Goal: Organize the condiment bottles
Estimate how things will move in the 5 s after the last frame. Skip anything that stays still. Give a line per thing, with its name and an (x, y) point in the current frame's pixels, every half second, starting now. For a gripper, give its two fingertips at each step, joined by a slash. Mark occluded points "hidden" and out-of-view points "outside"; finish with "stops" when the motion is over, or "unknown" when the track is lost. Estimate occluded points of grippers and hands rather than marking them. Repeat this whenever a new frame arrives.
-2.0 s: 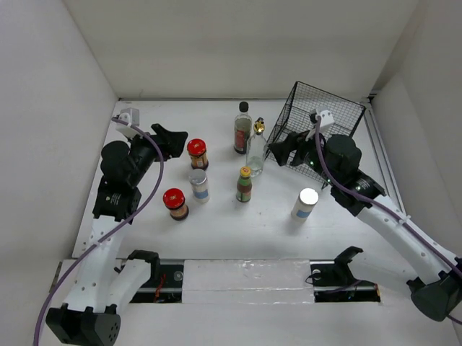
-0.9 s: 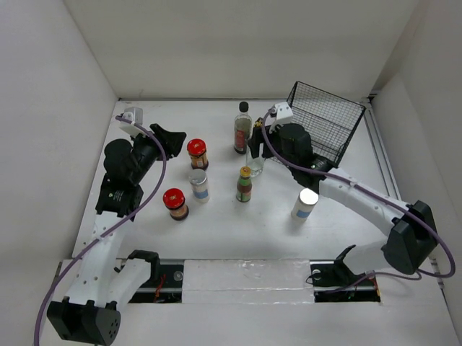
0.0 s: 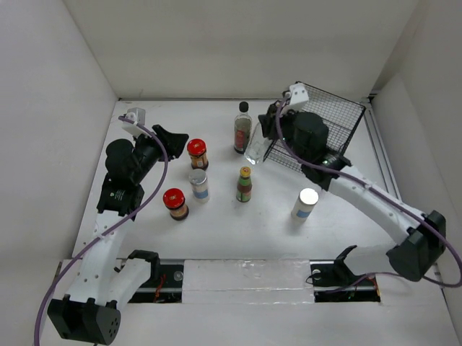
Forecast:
clear glass bottle with gold spout: (260, 138) (304, 68) (312, 75) (317, 81) (313, 91) (302, 105) stops
tall dark sauce bottle with black cap: (243, 130) (243, 130) (243, 130) (243, 130) (243, 130) (243, 130) (243, 130) (243, 130) (243, 130) (246, 125) (314, 59)
robot's right gripper: (260, 114)/(269, 111) (309, 41)/(320, 42) (317, 49)/(327, 50) (324, 56)/(333, 58) (315, 71)/(324, 74) (308, 84)/(316, 86) (313, 63)/(330, 69) (251, 93)/(265, 84) (237, 114)/(248, 106) (236, 112)/(242, 109) (340, 22)/(350, 21)

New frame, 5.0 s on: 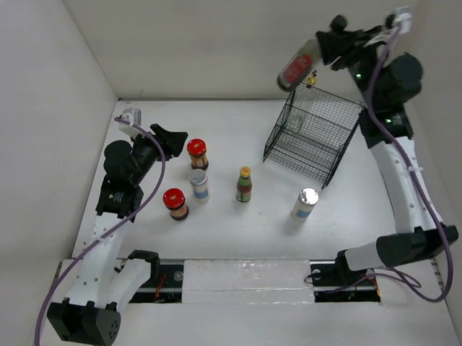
tall dark sauce bottle with black cap: (308, 58) (366, 73) (351, 80) (343, 104) (337, 115) (332, 120) stops
white shaker with blue label: (305, 205) (305, 205) (305, 205) (305, 205) (305, 205) (305, 205) (305, 205) (305, 205) (304, 205) (303, 205) (292, 178)
robot's right gripper: (318, 31)/(328, 29) (381, 32)/(390, 34) (366, 50)/(374, 53) (353, 76)/(362, 78) (341, 95)/(350, 97) (336, 96)/(348, 99) (332, 90)/(350, 94) (296, 146)/(320, 148) (296, 191)/(322, 193) (294, 195)/(318, 196) (285, 163)/(303, 164)

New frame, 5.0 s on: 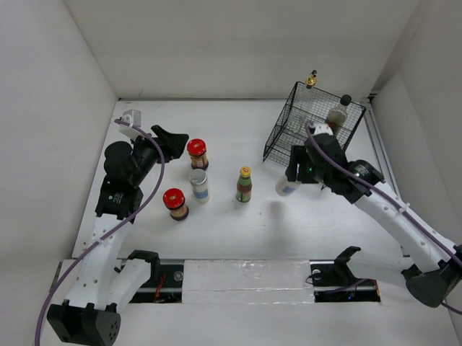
white shaker with blue label: (292, 180) (292, 111) (299, 111) (295, 120) (292, 127) (291, 129) (291, 129) (291, 129) (291, 129) hidden (291, 129)
white shaker with blue label: (199, 185) (199, 185) (199, 185) (199, 185) (199, 185) (199, 185) (199, 185) (199, 185) (199, 184) (226, 121) (313, 116)
robot's left gripper: (171, 136)/(186, 134) (171, 136)/(186, 134) (172, 137)/(187, 134) (172, 137)/(187, 134) (173, 137)/(188, 135) (172, 137)/(188, 135) (150, 139)/(166, 130) stops
robot's right gripper: (287, 171)/(305, 171) (289, 101)/(306, 104) (301, 99)/(317, 103) (294, 110)/(309, 113) (284, 114)/(302, 116) (282, 102)/(304, 104) (198, 160)/(215, 144) (192, 183)/(206, 165) (192, 185)/(202, 173) (215, 128)/(231, 118) (315, 105)/(333, 107)

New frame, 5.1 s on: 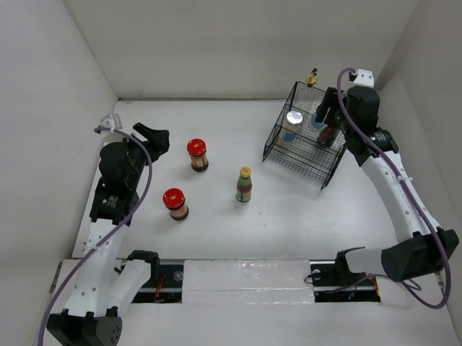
white shaker with blue label: (323, 116) (318, 125) (309, 138) (309, 138) hidden (310, 138) stops
green-label bottle with yellow cap: (244, 185) (244, 185) (244, 185) (244, 185) (244, 185) (244, 185) (246, 183) (322, 123) (348, 125) (337, 134) (326, 142)
robot's right gripper: (318, 108)/(335, 111) (316, 115)/(332, 119) (307, 129)/(323, 132) (307, 116)/(327, 120) (248, 157)/(266, 149) (238, 178)/(251, 170) (245, 171)/(253, 167) (331, 106)/(342, 108) (357, 107)/(368, 110) (344, 115)/(353, 118) (330, 123)/(339, 125)

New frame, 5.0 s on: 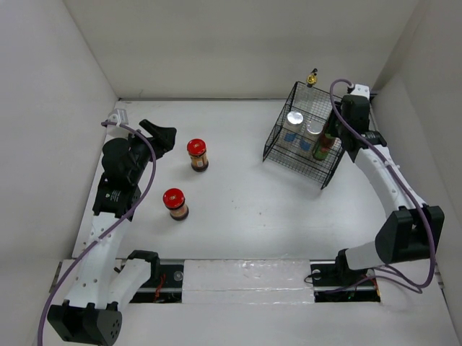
brown jar with red lid: (198, 155) (198, 155) (198, 155) (198, 155) (198, 155) (197, 156) (220, 144) (288, 126) (290, 134) (286, 144) (285, 145)
robot's right gripper: (330, 123)/(339, 125) (333, 126)/(343, 128) (333, 117)/(351, 122) (241, 124)/(254, 119) (195, 163)/(211, 150) (190, 160)/(202, 150) (212, 151)/(225, 141) (281, 124)/(298, 122) (282, 133)/(299, 132) (277, 142)/(293, 142) (274, 138)/(295, 138)

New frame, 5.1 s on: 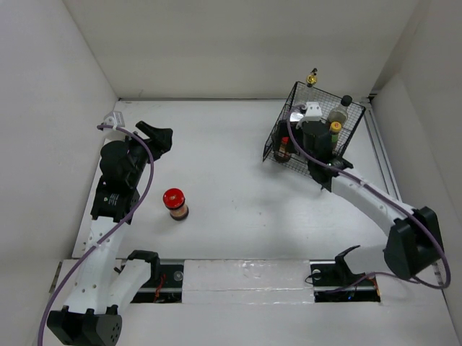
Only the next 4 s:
brown jar with red lid: (176, 204) (176, 204) (178, 204) (196, 200) (290, 132) (324, 151) (318, 157) (315, 160) (315, 160)
robot's left gripper: (153, 137)/(170, 129) (153, 137)/(170, 129) (148, 138)/(166, 129) (147, 138)/(164, 128) (156, 135)/(175, 127) (164, 137)/(183, 129) (164, 138)/(185, 130) stops
robot's right gripper: (271, 135)/(293, 134) (198, 201)/(210, 182) (171, 215)/(180, 195) (185, 208)/(194, 194) (294, 124)/(313, 123) (318, 142)/(336, 147) (311, 151)/(328, 157) (306, 148)/(327, 155) (296, 137)/(319, 137)

